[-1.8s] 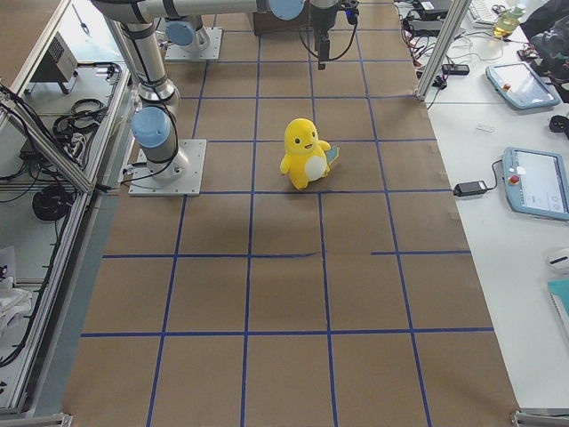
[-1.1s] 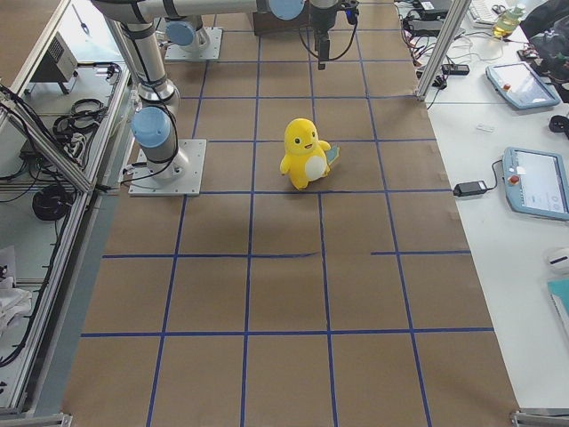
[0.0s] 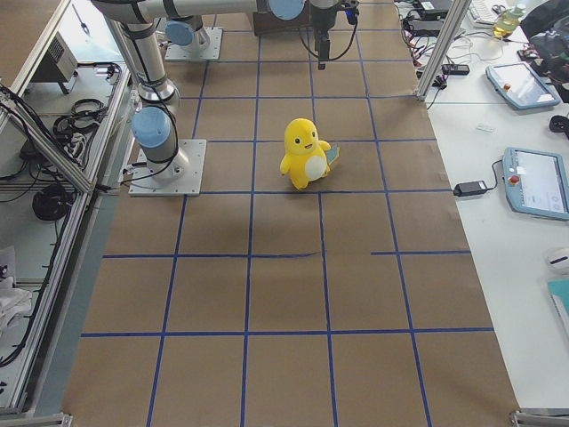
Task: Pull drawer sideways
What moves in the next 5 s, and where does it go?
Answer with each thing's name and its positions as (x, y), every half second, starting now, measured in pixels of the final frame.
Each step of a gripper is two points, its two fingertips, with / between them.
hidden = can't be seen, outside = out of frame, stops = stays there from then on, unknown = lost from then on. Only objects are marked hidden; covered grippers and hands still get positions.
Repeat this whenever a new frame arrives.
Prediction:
robot's left gripper: outside/(313, 8) outside/(306, 17) outside/(300, 15) outside/(298, 8) outside/(297, 10) outside/(296, 10) outside/(295, 9) outside/(295, 8) stops

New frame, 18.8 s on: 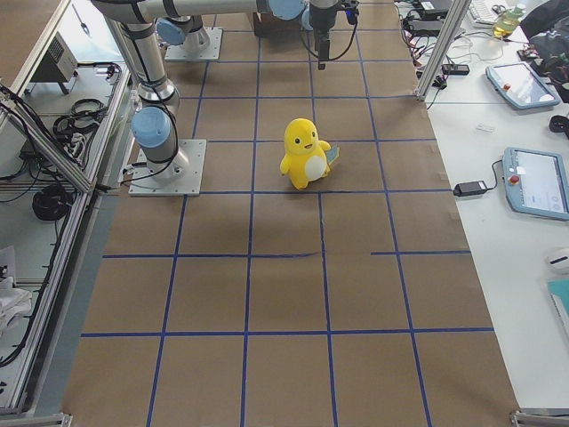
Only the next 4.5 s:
robot's left gripper: (306, 7)/(304, 12) (306, 5)/(304, 15) (310, 5)/(307, 23) outside/(313, 12) outside outside outside stops

